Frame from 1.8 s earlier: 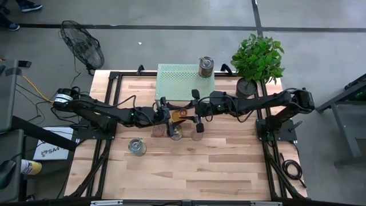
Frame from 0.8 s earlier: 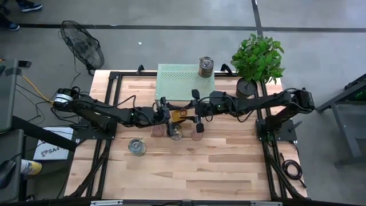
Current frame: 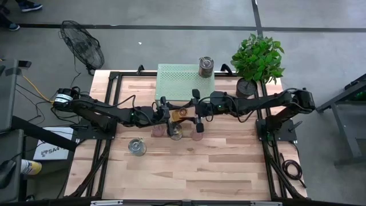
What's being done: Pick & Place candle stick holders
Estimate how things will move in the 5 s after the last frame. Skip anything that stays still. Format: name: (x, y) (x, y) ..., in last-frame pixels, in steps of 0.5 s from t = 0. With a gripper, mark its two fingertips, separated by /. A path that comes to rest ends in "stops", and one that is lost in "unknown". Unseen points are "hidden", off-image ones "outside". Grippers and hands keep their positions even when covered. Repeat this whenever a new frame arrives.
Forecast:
amber glass candlestick holder: (179, 114) (177, 108) (172, 89) (170, 82) (168, 75) (168, 71) stops
robot's left gripper: (183, 108)/(186, 118) (180, 100)/(185, 110) (172, 83)/(180, 90) (172, 72)/(178, 79) (168, 68)/(172, 75) (170, 67)/(174, 74) (166, 64)/(172, 70) (166, 65)/(172, 71) (166, 65)/(172, 71) (167, 65)/(175, 74) (167, 66)/(174, 77)
robot's right gripper: (179, 117)/(179, 109) (186, 108)/(187, 98) (195, 106)/(197, 98) (196, 109)/(198, 101) stops

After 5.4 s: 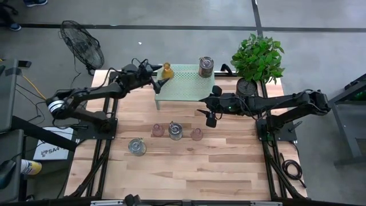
robot's left gripper: (162, 67)/(169, 78) (161, 82)/(165, 95) (162, 93)/(166, 107) (162, 98)/(166, 112) stops
robot's right gripper: (197, 109)/(198, 101) (198, 115)/(199, 107) (203, 129)/(202, 121) (210, 136)/(210, 128) (210, 141)/(211, 134) (212, 142)/(212, 135) (212, 138)/(213, 131) (211, 136)/(212, 127) (208, 135)/(210, 126) (206, 135)/(207, 125) (205, 133)/(206, 124)

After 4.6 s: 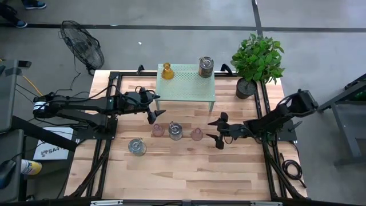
pink glass candlestick holder: (197, 134) (197, 134) (197, 134) (197, 134) (197, 134) (197, 134) (197, 134) (197, 134) (198, 127) (196, 113) (189, 91)
robot's right gripper: (205, 134)/(207, 125) (204, 133)/(206, 124) (203, 134)/(205, 125) (198, 137)/(199, 128) (195, 136)/(196, 127) (194, 137)/(194, 128) (194, 136)/(194, 129) (194, 135)/(194, 130) (196, 130)/(196, 125) (190, 115)/(191, 110) (186, 90)/(188, 85)

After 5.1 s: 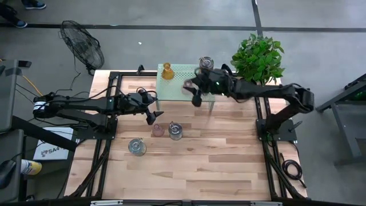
pink glass candlestick holder: (188, 87) (177, 74) (180, 72) (180, 71) (180, 70) (180, 72) (181, 75) (181, 77) stops
robot's right gripper: (183, 87)/(185, 82) (173, 73)/(176, 69) (176, 69)/(179, 65) (176, 67)/(179, 64) (176, 67)/(179, 64) (175, 68)/(179, 65) (176, 73)/(180, 70) stops

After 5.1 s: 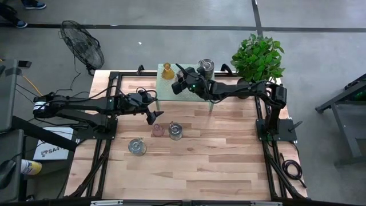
robot's right gripper: (177, 74)/(182, 71) (176, 74)/(181, 71) (173, 75)/(178, 70) (175, 75)/(181, 70) (179, 77)/(182, 74) (183, 86)/(183, 86) (184, 90)/(184, 90) (181, 90)/(181, 90) (181, 84)/(181, 84) (183, 79)/(183, 79) (185, 86)/(185, 86)

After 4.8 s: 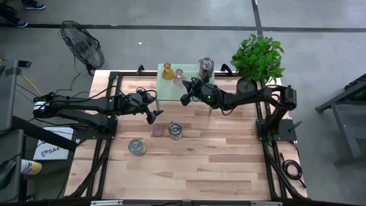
glass jar with metal lid: (176, 132) (176, 132) (176, 132) (176, 132) (174, 131) (173, 131) (171, 132) (170, 133) (168, 136) (165, 139) (162, 141)
robot's right gripper: (183, 81)/(183, 81) (193, 97)/(193, 97) (196, 123)/(199, 116) (188, 136)/(189, 124) (179, 139)/(180, 126) (175, 142)/(175, 129) (174, 141)/(175, 129) (173, 142)/(173, 130) (171, 144)/(170, 131) (168, 146)/(167, 133) (167, 149)/(164, 135)

